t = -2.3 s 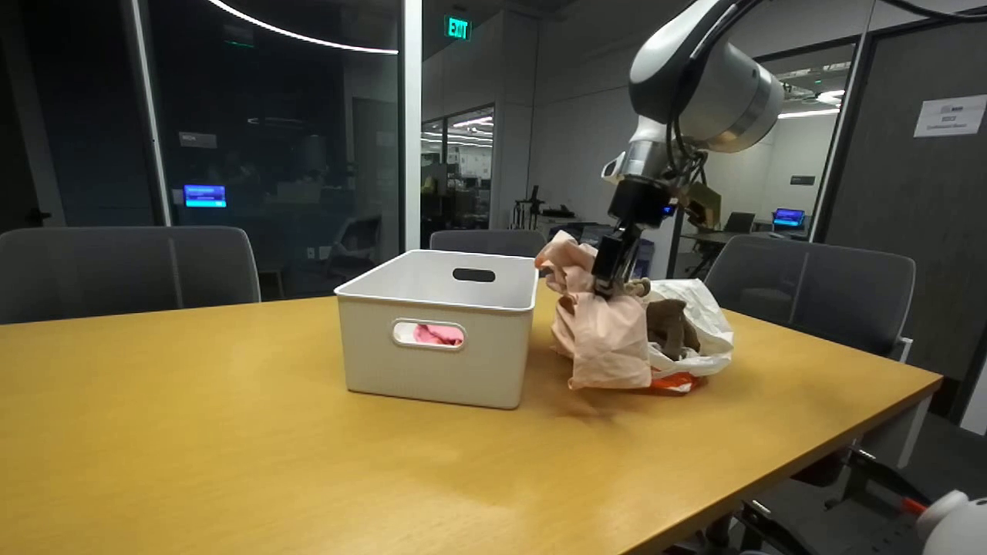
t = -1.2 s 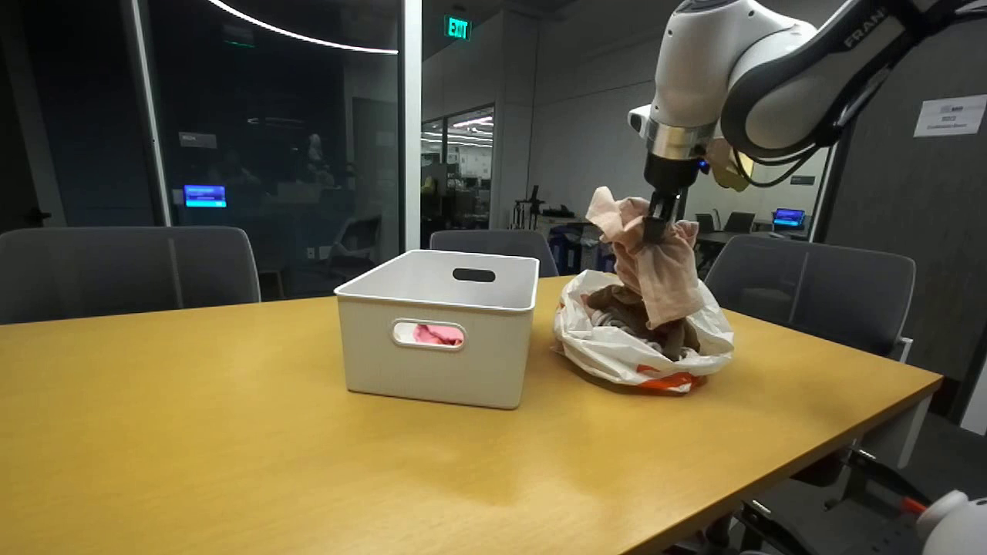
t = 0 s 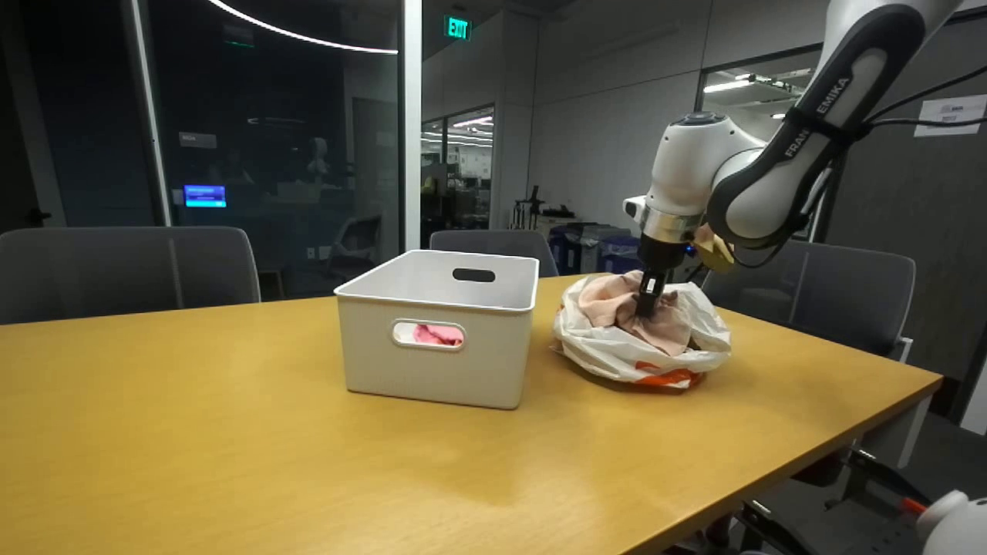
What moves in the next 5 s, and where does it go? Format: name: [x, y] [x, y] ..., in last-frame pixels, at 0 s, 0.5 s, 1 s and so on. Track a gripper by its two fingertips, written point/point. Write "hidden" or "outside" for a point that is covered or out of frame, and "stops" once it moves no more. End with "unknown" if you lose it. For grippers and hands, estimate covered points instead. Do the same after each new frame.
gripper: [643, 312]/[642, 318] [633, 336]/[631, 341] [635, 330]/[633, 336] [635, 311]/[630, 330] [626, 300]/[620, 319] [604, 321]/[595, 332] [642, 325]/[629, 331] [643, 343]/[630, 349] [630, 343]/[618, 352] [628, 352]/[619, 361] [621, 357]/[618, 360]

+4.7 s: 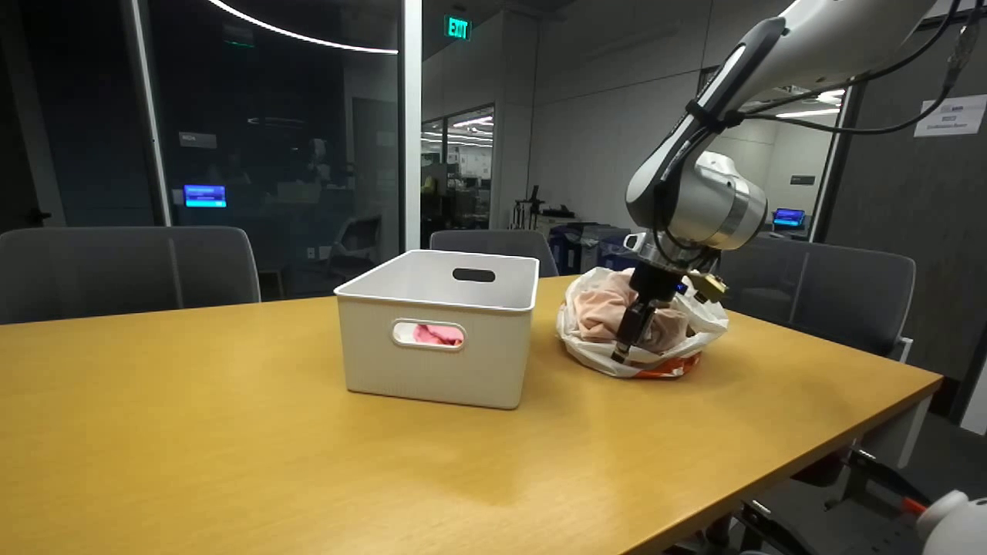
pale pink cloth: [631, 313] [629, 313] [623, 310] [612, 304] [608, 299] hidden hidden [611, 309] [611, 324] stops
white and orange plastic bag: [642, 325] [640, 325] [636, 327] [630, 329] [629, 324] [626, 322] [627, 332] [628, 341] stops
gripper: [626, 354]/[618, 362] [619, 357]/[618, 358] [608, 356]/[608, 356] [599, 321]/[599, 322] [599, 291]/[599, 292] [598, 263]/[598, 264] [620, 310]/[620, 310] [645, 321]/[646, 321] [643, 308]/[650, 309] [637, 278]/[644, 288] [646, 269]/[647, 285]

